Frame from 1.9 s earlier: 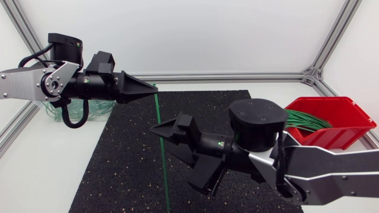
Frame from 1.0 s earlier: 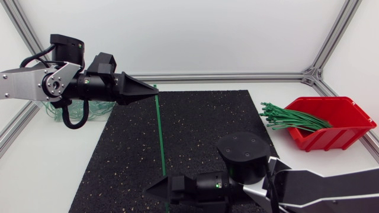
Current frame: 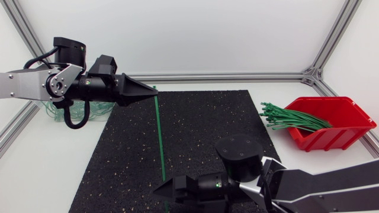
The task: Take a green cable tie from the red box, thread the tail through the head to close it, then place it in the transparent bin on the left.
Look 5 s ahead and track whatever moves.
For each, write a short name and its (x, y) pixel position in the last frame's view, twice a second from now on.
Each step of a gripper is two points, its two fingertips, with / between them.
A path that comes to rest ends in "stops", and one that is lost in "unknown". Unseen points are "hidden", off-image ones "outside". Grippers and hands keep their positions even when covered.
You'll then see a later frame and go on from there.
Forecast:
green cable tie: (162, 154) (163, 155) (163, 155) (163, 155) (165, 154) (169, 166) (173, 163) (176, 157) (174, 144) (173, 137) (183, 139)
robot's left gripper: (158, 95)/(158, 95) (158, 95)/(158, 95) (158, 95)/(158, 95) (158, 95)/(158, 95) (158, 94)/(158, 94) (164, 105)/(164, 105) (172, 114)/(172, 114) (181, 116)/(181, 116) (181, 97)/(181, 97) (173, 96)/(173, 96) (176, 102)/(176, 102)
robot's right gripper: (166, 198)/(148, 193) (162, 195)/(158, 194) (164, 198)/(163, 198) (164, 201)/(163, 201) (161, 199)/(161, 199) outside (159, 211)/(159, 211) (155, 164)/(155, 164) (137, 122)/(137, 122) (142, 112)/(142, 112) (161, 119)/(161, 119)

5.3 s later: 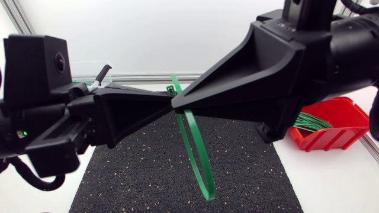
green cable tie: (191, 139) (193, 137) (189, 140) (189, 140) (189, 143) (189, 147) (185, 144) (179, 139) (177, 141) stops
robot's left gripper: (181, 103)/(181, 103) (182, 98)/(182, 98) (183, 99)/(183, 99) (182, 99)/(182, 99) (181, 100)/(181, 100) (185, 114)/(185, 114) (183, 115)/(183, 115) (174, 115)/(174, 115) (169, 109)/(169, 109) (174, 127)/(174, 127) (172, 125)/(172, 125)
robot's right gripper: (168, 105)/(168, 105) (169, 104)/(169, 104) (164, 116)/(164, 116) (165, 115)/(165, 115) (164, 112)/(164, 112) (164, 109)/(164, 109) (162, 103)/(164, 107) (161, 86)/(170, 110) (170, 81)/(177, 101) (165, 84)/(171, 101) (156, 100)/(163, 113)

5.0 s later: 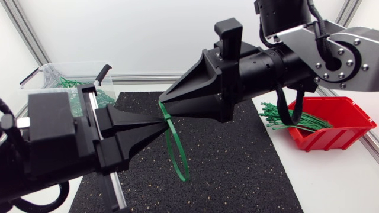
green cable tie: (175, 143) (177, 146) (182, 155) (161, 137) (120, 103) (80, 78) (60, 57) (64, 73) (69, 91) stops
robot's left gripper: (172, 125)/(172, 125) (175, 127)/(175, 128) (180, 135)/(180, 135) (174, 134)/(174, 134) (110, 91)/(110, 92) (72, 74)/(72, 74) (33, 33)/(34, 33) (63, 73)/(82, 73) (26, 40)/(59, 39) (27, 79)/(62, 78) (24, 111)/(61, 109)
robot's right gripper: (156, 100)/(163, 113) (156, 108)/(158, 111) (160, 110)/(160, 110) (162, 109)/(164, 111) (176, 110)/(194, 116) (193, 99)/(216, 98) (198, 104)/(222, 101) (207, 108)/(231, 104) (234, 95)/(261, 91) (271, 100)/(302, 97) (291, 111)/(325, 109)

